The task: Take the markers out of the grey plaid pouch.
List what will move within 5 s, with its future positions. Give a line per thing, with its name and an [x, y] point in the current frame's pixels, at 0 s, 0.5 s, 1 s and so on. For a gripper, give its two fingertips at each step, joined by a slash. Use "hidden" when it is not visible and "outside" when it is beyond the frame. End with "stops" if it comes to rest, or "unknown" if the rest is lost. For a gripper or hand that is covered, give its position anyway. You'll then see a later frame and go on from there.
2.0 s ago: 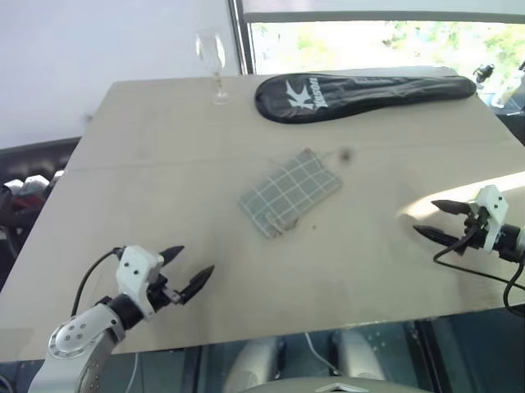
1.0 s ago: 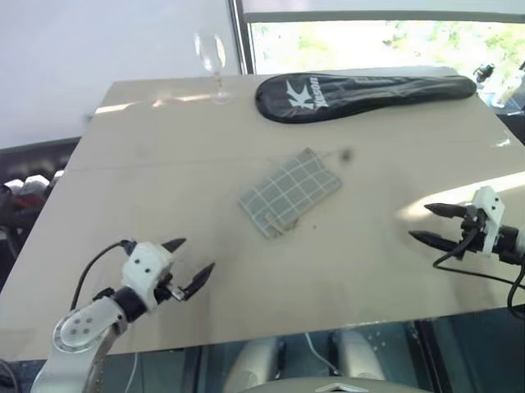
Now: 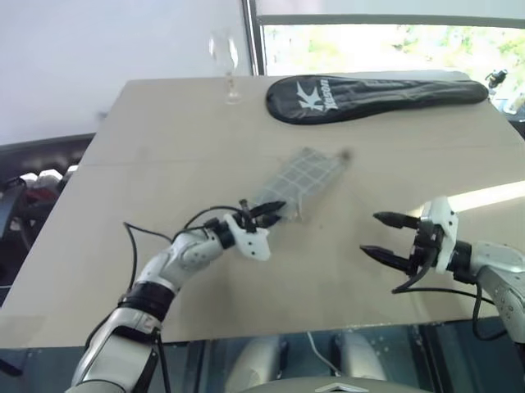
grey plaid pouch: [298, 185] [307, 189] [309, 191] [310, 191] [313, 187] [323, 179] [330, 182] [331, 189] [338, 200] [325, 205] [322, 199]
left gripper: [286, 202]/[282, 216] [296, 209]/[291, 219] [297, 212]/[292, 222] [298, 211]/[294, 221] [296, 207]/[293, 215] [290, 195]/[292, 201] [294, 199]/[297, 205] [297, 201]/[299, 209] [307, 192]/[312, 200] [305, 209]/[310, 215] [301, 205]/[306, 212]
right gripper: [372, 214]/[359, 246] [333, 214]/[320, 238] [314, 230]/[309, 240] [312, 227]/[305, 237] [331, 207]/[328, 212] [379, 178]/[377, 182] [348, 189]/[345, 195] [331, 188]/[330, 193] [330, 192]/[330, 201] [318, 201]/[322, 215] [317, 196]/[322, 210]

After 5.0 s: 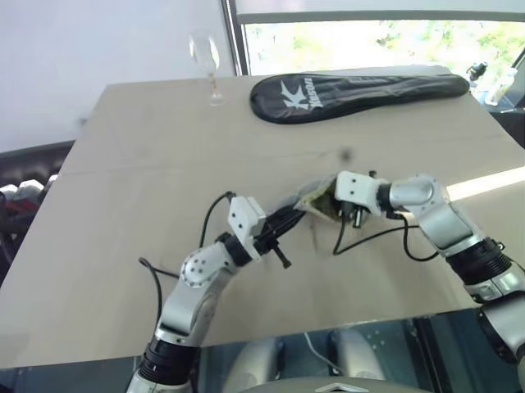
grey plaid pouch: [322, 199] [321, 201] [338, 202] [336, 210] [335, 208] [333, 206] [326, 204] [319, 204] [324, 208] [342, 210] [343, 225]
green-capped marker: hidden hidden hidden hidden hidden hidden [405, 162] [407, 193] hidden hidden [404, 191]
left gripper: [301, 205]/[306, 212] [299, 210]/[304, 216] [307, 210]/[312, 216] [308, 215]/[313, 223] [299, 214]/[304, 221] [290, 213]/[295, 218] [279, 211]/[285, 214] [273, 211]/[279, 213] [279, 215]/[286, 218] [301, 210]/[307, 217] [305, 216]/[311, 222]
right gripper: [317, 196]/[322, 210] [317, 200]/[319, 211] [321, 201]/[323, 211] [317, 210]/[319, 215] [336, 189]/[336, 197] [355, 167]/[352, 178] [409, 161]/[404, 172] [398, 192]/[394, 207] [339, 187]/[338, 197] [326, 204]/[327, 210] [320, 214]/[325, 225]

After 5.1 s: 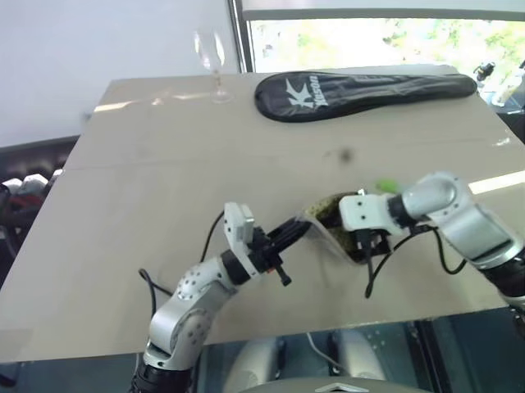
grey plaid pouch: [343, 228] [332, 234] [326, 239] [325, 244] [325, 247] [326, 249] [321, 247] [318, 245] [318, 243] [321, 244] [311, 237]
red-capped black marker: hidden hidden hidden hidden hidden hidden hidden hidden hidden [322, 245] [326, 232]
left gripper: [306, 217]/[312, 223] [303, 231]/[309, 237] [296, 238]/[302, 243] [289, 242]/[295, 246] [289, 243]/[294, 247] [288, 243]/[294, 247] [289, 242]/[295, 246] [290, 241]/[295, 245] [288, 241]/[294, 245] [284, 243]/[290, 248] [276, 237]/[282, 241]
right gripper: [319, 216]/[325, 228] [310, 224]/[320, 237] [308, 228]/[316, 240] [310, 233]/[316, 244] [309, 239]/[315, 249] [308, 244]/[314, 254] [304, 244]/[308, 254] [302, 242]/[304, 252] [304, 240]/[305, 249] [313, 238]/[313, 248] [320, 228]/[321, 238]

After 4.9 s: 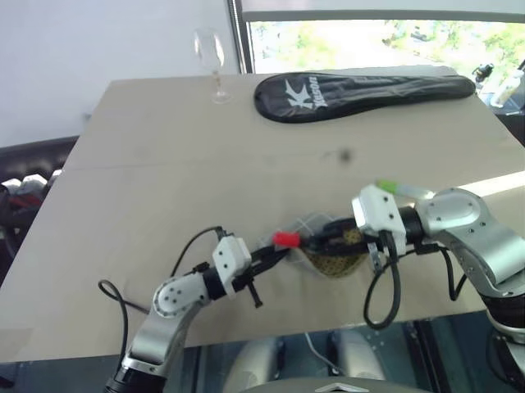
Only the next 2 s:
grey plaid pouch: [317, 245] [286, 206] [258, 194] [241, 193] [234, 204]
red-capped black marker: [310, 243] [388, 188] [401, 202] [400, 223] [399, 223]
left gripper: [285, 245]/[290, 249] [241, 205]/[248, 208] [215, 201]/[223, 204] [197, 205]/[208, 208] [159, 215]/[195, 239]
right gripper: [304, 239]/[305, 249] [385, 183]/[382, 192] [405, 192]/[398, 205] [413, 204]/[399, 223] [398, 230]/[381, 257]

